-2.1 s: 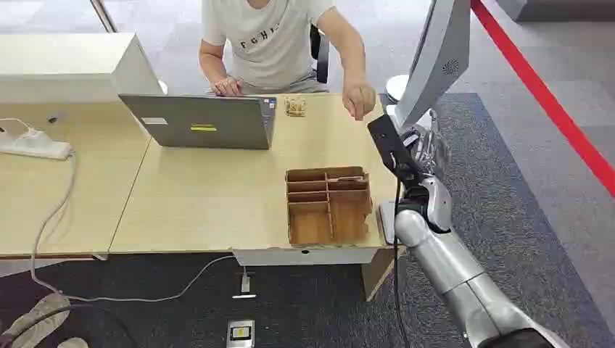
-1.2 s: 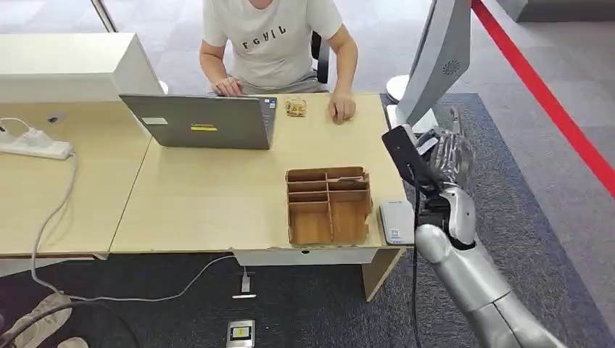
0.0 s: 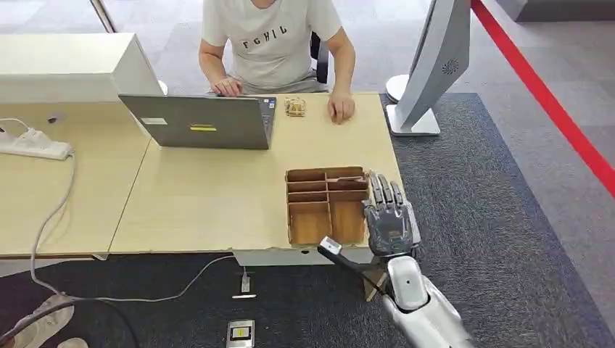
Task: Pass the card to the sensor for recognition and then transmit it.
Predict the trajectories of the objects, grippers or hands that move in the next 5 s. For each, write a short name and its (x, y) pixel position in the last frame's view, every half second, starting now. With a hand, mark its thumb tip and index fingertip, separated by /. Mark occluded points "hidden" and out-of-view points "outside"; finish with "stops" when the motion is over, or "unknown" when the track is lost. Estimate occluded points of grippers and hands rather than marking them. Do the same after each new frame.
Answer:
white card: hidden hidden hidden hidden hidden hidden hidden hidden hidden (412, 213) (409, 188)
robot hand: (368, 199)/(372, 174) (386, 199)/(392, 174) (404, 198)/(412, 173) (422, 198)/(432, 173) (412, 201)/(423, 176) (386, 186)/(396, 161) (387, 188)/(397, 166) (387, 190)/(397, 168) (399, 192)/(410, 170) (412, 191)/(424, 168) (414, 168)/(423, 152)
human hand on the right: (331, 115)/(338, 123) (330, 115)/(338, 123) (330, 114)/(338, 122) (330, 113)/(338, 122) (330, 113)/(338, 120) (330, 113)/(339, 122) (330, 113)/(338, 122) (330, 114)/(338, 123) (331, 114)/(338, 123) (331, 113)/(338, 122) (332, 102)/(339, 113)

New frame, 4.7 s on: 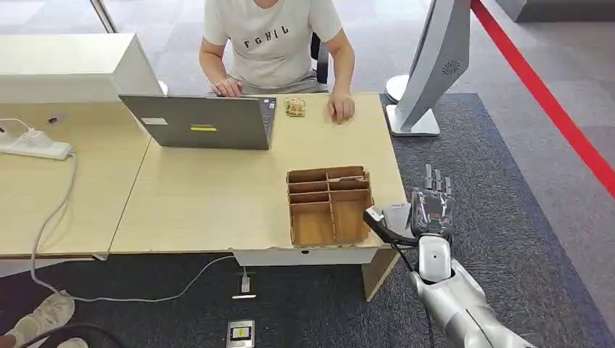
white card: (412, 213) (407, 172) (390, 140) (370, 127) (360, 126) (350, 121) (337, 113) (324, 105) stops
robot hand: (416, 189)/(428, 166) (413, 154)/(421, 143) (397, 122)/(405, 115) (377, 107)/(385, 100) (368, 105)/(375, 98) (372, 125)/(378, 110) (379, 159)/(385, 131) (386, 193)/(392, 151) (370, 209)/(376, 159) (339, 212)/(343, 158) (322, 211)/(326, 157)
human hand on the right: (331, 113)/(338, 122) (333, 94)/(339, 106) (344, 111)/(358, 129) (351, 130)/(364, 141) (349, 131)/(361, 132) (343, 122)/(355, 123) (333, 110)/(343, 113) (324, 98)/(332, 102) (310, 95)/(318, 101) (294, 97)/(301, 106) (283, 98)/(291, 110)

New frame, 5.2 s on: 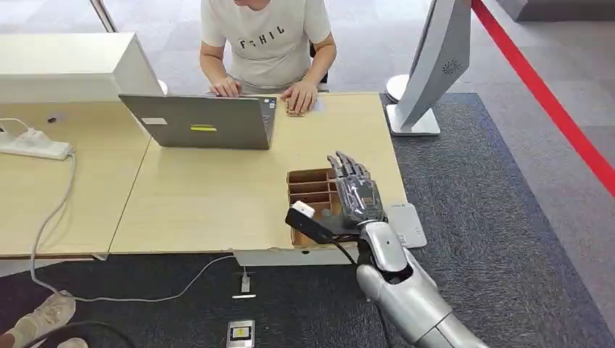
yellow printed card: (347, 180) (347, 180) (351, 182) (354, 182) (354, 179) (356, 167) (360, 151) (361, 136) (350, 129) (350, 129) (337, 91)
robot hand: (325, 209)/(329, 157) (342, 202)/(349, 151) (353, 191)/(358, 164) (357, 184)/(360, 171) (358, 178)/(361, 166) (363, 163)/(366, 152) (370, 144)/(373, 134) (372, 127)/(376, 115) (361, 119)/(366, 108) (361, 121)/(365, 110) (353, 144)/(371, 93)
human hand on the right: (283, 98)/(290, 110) (282, 97)/(291, 110) (282, 97)/(291, 110) (282, 97)/(290, 110) (291, 94)/(301, 111) (298, 92)/(309, 111) (300, 92)/(311, 108) (343, 117)/(349, 130) (345, 121)/(353, 130) (347, 123)/(356, 127) (337, 88)/(341, 97)

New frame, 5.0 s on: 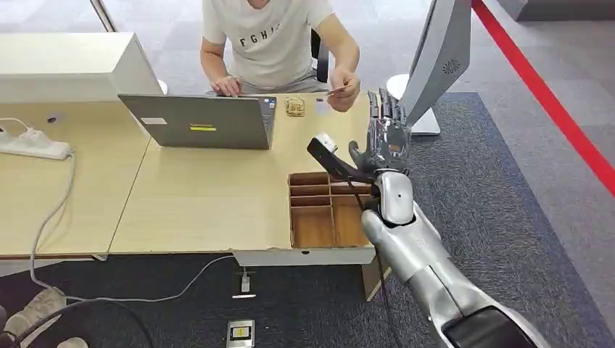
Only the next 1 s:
yellow printed card: (337, 91) (319, 96) (300, 103)
robot hand: (353, 144)/(371, 93) (348, 179)/(376, 120) (359, 222)/(415, 163)
human hand on the right: (337, 88)/(341, 97) (322, 87)/(327, 95) (307, 95)/(310, 104)

